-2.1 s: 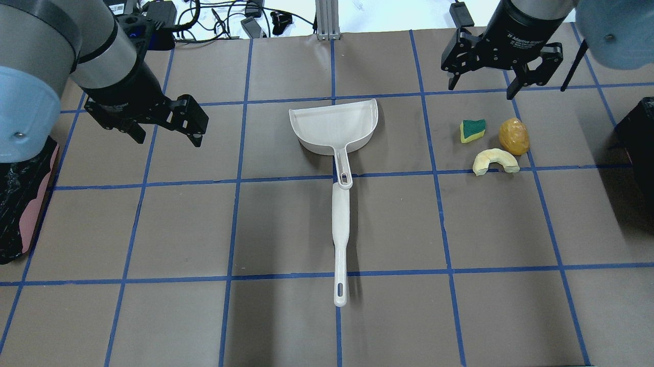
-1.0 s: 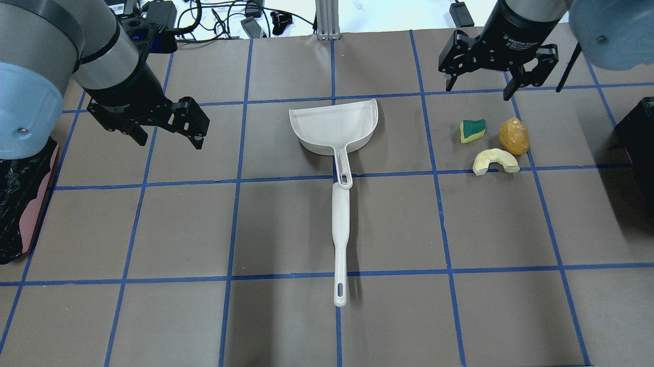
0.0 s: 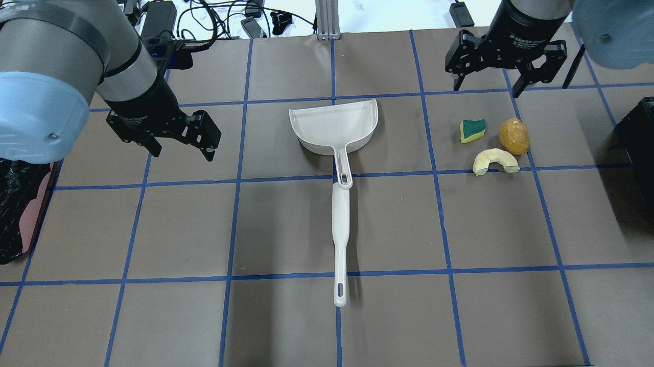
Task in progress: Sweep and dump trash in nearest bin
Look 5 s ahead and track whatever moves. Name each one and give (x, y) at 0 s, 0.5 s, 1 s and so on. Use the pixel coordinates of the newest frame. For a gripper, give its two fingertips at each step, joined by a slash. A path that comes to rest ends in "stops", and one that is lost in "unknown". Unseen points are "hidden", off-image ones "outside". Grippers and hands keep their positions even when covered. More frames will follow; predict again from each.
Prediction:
white hand brush: (340, 243) (340, 243) (340, 243) (340, 243) (340, 243) (340, 243) (340, 243) (340, 243) (340, 243) (333, 235) (313, 231)
robot's left gripper: (162, 154)/(211, 157) (190, 170)/(238, 176) (226, 197)/(273, 203) (261, 233)/(308, 238) (287, 250)/(333, 253) (309, 264)/(354, 269) (313, 266)/(356, 271) (315, 276)/(355, 282) (325, 286)/(352, 290) (330, 280)/(343, 281) (307, 279)/(320, 279)
robot's right gripper: (457, 88)/(511, 94) (459, 87)/(513, 92) (510, 78)/(563, 80) (601, 81)/outside outside outside (525, 69)/(571, 68) (424, 88)/(464, 87) (373, 117)/(411, 113) (345, 139)/(383, 134) (333, 158)/(370, 151)

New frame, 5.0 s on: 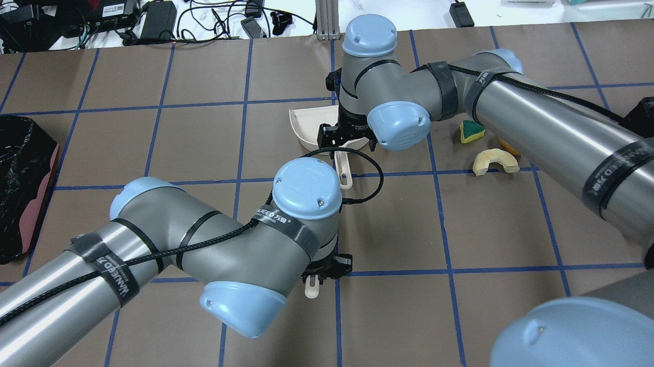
white hand brush: (313, 230) (263, 208) (214, 185) (165, 163) (154, 150) (148, 140) (147, 136) (154, 130) (180, 120) (207, 111) (269, 109)
white dustpan: (335, 134) (335, 134) (335, 134) (335, 134) (335, 134) (335, 132) (334, 128) (359, 118) (440, 94) (521, 70) (581, 78)
robot's left gripper: (306, 279)/(320, 279) (275, 285)/(290, 286) (226, 262)/(242, 263) (146, 210)/(161, 210) (125, 199)/(140, 199) (126, 187)/(140, 187) (125, 183)/(140, 183) (124, 178)/(139, 178) (128, 171)/(143, 171) (186, 157)/(200, 156) (261, 158)/(275, 156)
robot's right gripper: (333, 159)/(370, 152) (328, 175)/(364, 166) (329, 180)/(362, 172) (331, 179)/(357, 173) (335, 178)/(355, 173) (334, 176)/(354, 171) (336, 175)/(351, 172) (363, 149)/(376, 146) (465, 106)/(478, 100) (580, 89)/(589, 79) outside

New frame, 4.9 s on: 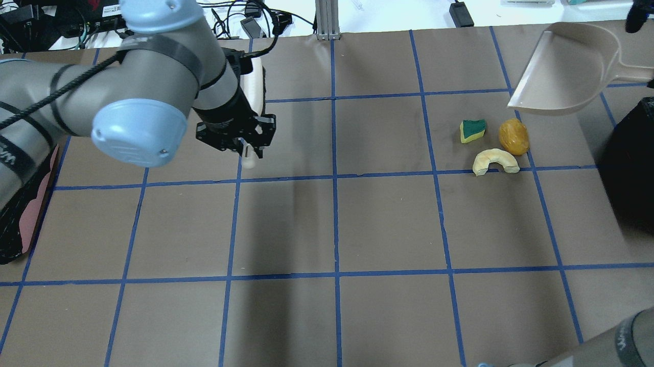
white hand brush: (253, 107) (314, 117) (372, 131) (418, 146) (445, 154) (465, 159) (473, 153) (498, 150) (530, 154) (557, 158) (531, 164)
white dustpan: (576, 69) (594, 105) (599, 128) (592, 140) (586, 146) (580, 149) (572, 149) (563, 149) (558, 150) (553, 151) (550, 152)
green and yellow sponge: (472, 131) (472, 131) (472, 131) (473, 131) hidden hidden hidden (495, 121) (507, 129) (518, 137) hidden
robot's left gripper: (244, 155)/(257, 154) (311, 165)/(323, 164) (377, 178)/(390, 174) (423, 190)/(435, 186) (458, 199)/(470, 194) (476, 195)/(488, 191) (483, 190)/(494, 186) (510, 187)/(522, 183) (549, 198)/(561, 192) (579, 197)/(592, 190) (555, 203)/(567, 196)
robot's right gripper: (653, 85)/outside outside outside outside outside outside (649, 146)/(647, 134) (640, 146)/(638, 134) (632, 156)/(630, 145) stops

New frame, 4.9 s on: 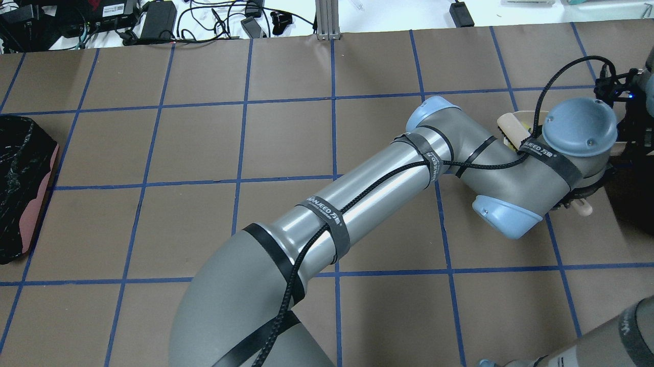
white hand brush: (545, 163) (490, 168) (478, 195) (497, 207) (512, 191) (523, 173) (531, 159) (546, 154) (564, 167) (517, 148) (491, 138)
orange-brown bread roll: hidden hidden hidden (525, 140) (524, 136) (522, 132) (524, 128) (527, 126) (528, 128) hidden hidden
robot's left gripper: (565, 202)/(578, 196) (510, 207)/(521, 201) (499, 234)/(509, 227) (520, 242)/(530, 234) (537, 230)/(547, 223) (543, 209)/(555, 202) (548, 197)/(560, 191) (568, 192)/(580, 185) (593, 206)/(605, 197) (540, 189)/(552, 183) (473, 159)/(485, 155)
robot's right gripper: (629, 157)/(628, 146) (625, 161)/(624, 150) (624, 160)/(622, 149) (625, 158)/(624, 147) (626, 156)/(625, 145) (626, 156)/(625, 145) (625, 157)/(624, 146) (626, 158)/(625, 147) (624, 159)/(624, 148) (614, 158)/(613, 147) (604, 159)/(602, 148)

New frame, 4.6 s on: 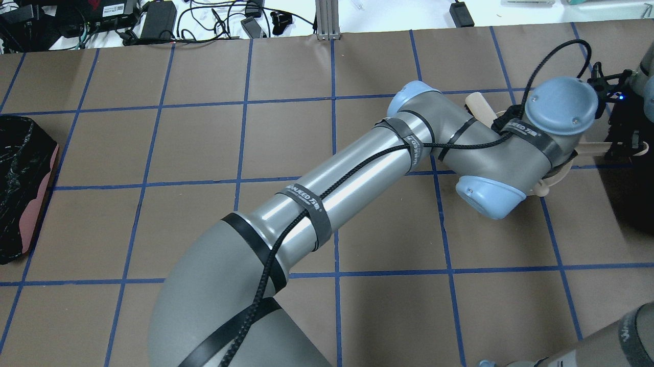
white hand brush: (507, 144) (488, 137) (469, 130) (458, 126) (479, 131) (499, 137) (514, 139) (477, 120) (397, 86) (354, 134) (333, 187)
white dustpan: (538, 152) (540, 153) (543, 154) (545, 155) (545, 155) (545, 155) (545, 155) (545, 155) (546, 145) (547, 119) (556, 81)
green and yellow sponge: hidden hidden hidden (501, 131) hidden hidden hidden (527, 149) (526, 138) (530, 112) (542, 74)
orange-brown bread roll: hidden hidden hidden (523, 131) (531, 131) (539, 131) hidden (538, 130) (537, 121) (543, 95) (558, 57)
pale curved food scrap: hidden hidden hidden (520, 164) (522, 168) (523, 171) (525, 175) (526, 175) (526, 166) (526, 139) (539, 102)
robot's left gripper: (525, 183)/(537, 177) (465, 159)/(476, 155) (454, 164)/(465, 161) (467, 160)/(477, 156) (482, 158)/(493, 154) (511, 173)/(522, 169) (529, 180)/(541, 175) (488, 159)/(500, 154) (402, 136)/(414, 131) (347, 182)/(360, 180) (323, 243)/(336, 242)
robot's right gripper: (612, 157)/(610, 146) (604, 160)/(602, 149) (606, 163)/(604, 152) (618, 163)/(617, 152) (618, 163)/(618, 152) (618, 163)/(618, 153) (618, 164)/(617, 153) (617, 165)/(617, 154) (617, 159)/(618, 148) (619, 147)/(620, 136) (620, 123)/(622, 113)

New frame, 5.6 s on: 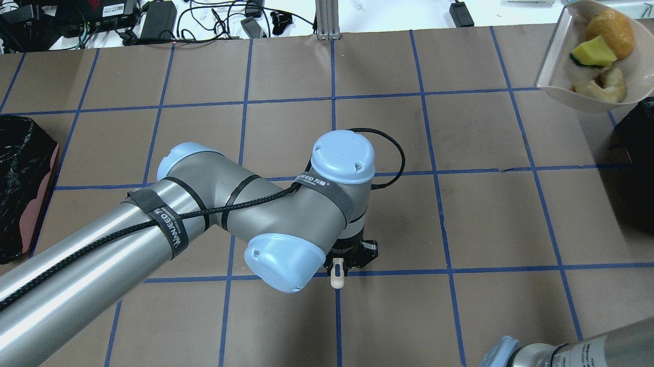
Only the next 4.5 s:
white hand brush: (340, 222) (341, 232) (341, 231) (341, 233) (339, 240) stops
white dustpan: (603, 59) (646, 90) hidden hidden hidden hidden hidden hidden hidden hidden
green and yellow sponge: (593, 53) (649, 90) hidden hidden hidden hidden hidden hidden hidden hidden
pale curved food scrap: (602, 87) (653, 124) hidden hidden hidden hidden hidden hidden hidden hidden
robot's left gripper: (329, 271)/(343, 271) (327, 280)/(341, 282) (326, 277)/(339, 279) (325, 278)/(338, 280) (323, 283)/(335, 285) (317, 286)/(338, 288) (307, 261)/(349, 264) (296, 224)/(341, 225) (242, 157)/(289, 155) (186, 123)/(235, 122)

